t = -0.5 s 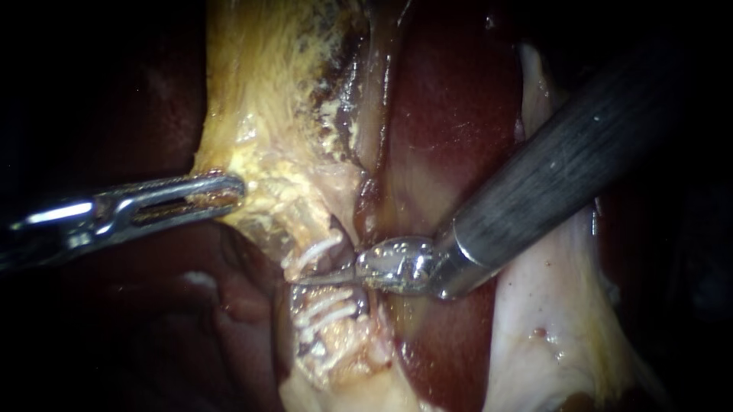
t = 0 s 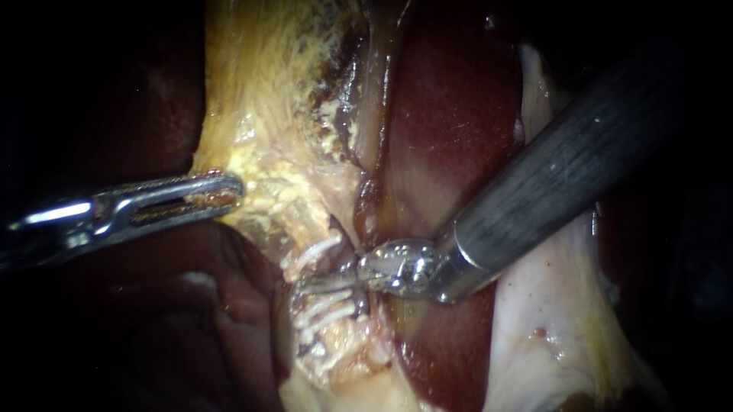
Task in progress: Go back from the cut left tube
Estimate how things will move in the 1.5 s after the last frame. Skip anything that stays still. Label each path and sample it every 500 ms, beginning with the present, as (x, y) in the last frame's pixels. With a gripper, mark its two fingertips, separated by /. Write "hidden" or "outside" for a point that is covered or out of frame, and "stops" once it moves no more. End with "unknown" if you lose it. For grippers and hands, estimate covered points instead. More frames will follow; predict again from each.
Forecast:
right gripper: (300, 280)/(297, 292) (308, 270)/(301, 312) (335, 260)/(334, 308) (395, 222)/(399, 278)

